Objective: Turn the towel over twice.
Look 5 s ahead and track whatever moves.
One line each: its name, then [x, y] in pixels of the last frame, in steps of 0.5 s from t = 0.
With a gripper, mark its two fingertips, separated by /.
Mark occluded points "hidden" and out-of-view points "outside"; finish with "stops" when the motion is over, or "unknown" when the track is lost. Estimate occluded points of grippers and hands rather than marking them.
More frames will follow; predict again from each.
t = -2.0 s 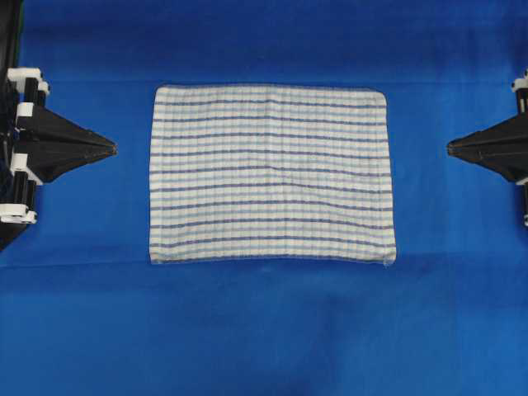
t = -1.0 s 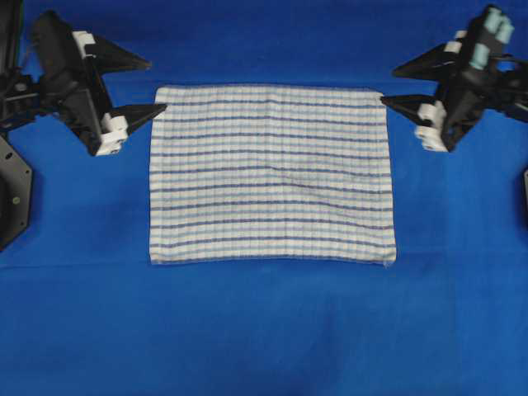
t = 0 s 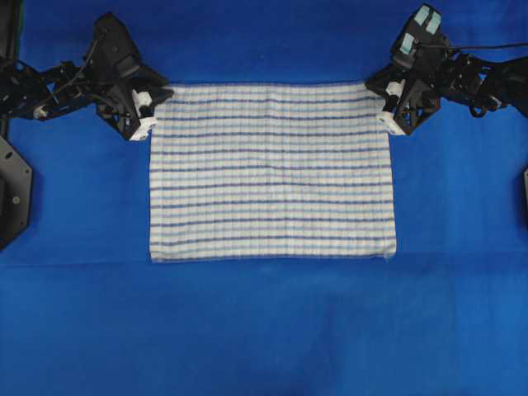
blue-striped white towel: [271, 172] [271, 170] [271, 134] [270, 86] [269, 38] [267, 67] [271, 149] [271, 174] [271, 183] [272, 192] [275, 195]
robot's left gripper: [161, 79]/[168, 91] [165, 78]/[167, 82] [166, 28]/[169, 33] outside outside [142, 43]/[144, 49] [155, 170]/[154, 176] [158, 227]/[156, 233] [163, 244]/[160, 256] [178, 229]/[166, 278] [179, 195]/[170, 247]
robot's right gripper: [370, 93]/[378, 80] [371, 90]/[379, 78] [379, 49]/[388, 36] outside outside [387, 62]/[393, 42] [390, 186]/[391, 167] [384, 248]/[382, 229] [388, 257]/[386, 238] [391, 268]/[386, 227] [384, 229]/[381, 176]

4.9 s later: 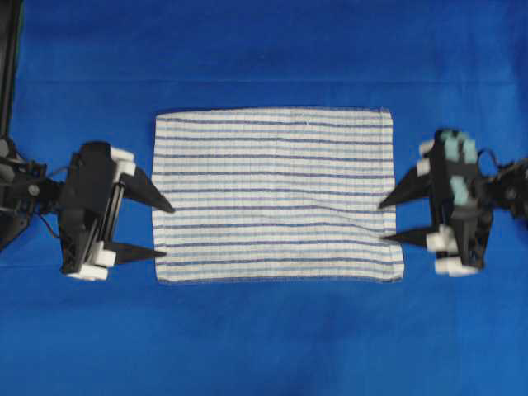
blue-striped white towel: [275, 195] [275, 195] [275, 195] [275, 195] [275, 193] [275, 180] [272, 100] [276, 34] [274, 15] [271, 85] [270, 140]
robot's left gripper: [179, 210]/[168, 261] [178, 146]/[177, 197] [173, 110]/[181, 155] [171, 94]/[184, 133] [170, 107]/[173, 114] [173, 102]/[175, 106] [167, 18]/[170, 23] outside outside [149, 75]/[150, 81] [156, 183]/[155, 189]
robot's right gripper: [386, 250]/[381, 197] [384, 159]/[394, 109] [376, 128]/[394, 85] [370, 129]/[388, 94] [378, 115]/[386, 102] [378, 101]/[386, 88] [385, 13]/[397, 0] outside outside [402, 87]/[409, 67] [395, 200]/[397, 181]

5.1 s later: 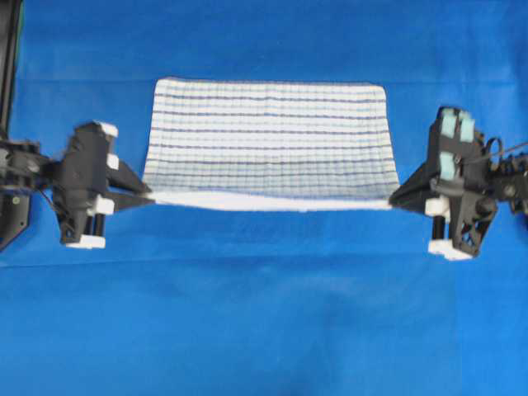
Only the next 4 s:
blue-striped white towel: [270, 148] [270, 163] [271, 168] [271, 172] stops
robot's left gripper: [158, 195]/[157, 201] [169, 228]/[168, 234] [177, 213]/[170, 253] [179, 207]/[168, 259] [149, 148]/[143, 206] [93, 118]/[90, 177] [83, 132]/[81, 186] stops
robot's right gripper: [394, 210]/[395, 191] [387, 237]/[387, 219] [387, 251]/[388, 205] [391, 242]/[390, 188] [422, 176]/[427, 115] [463, 139]/[476, 80] [469, 155]/[478, 105] stops

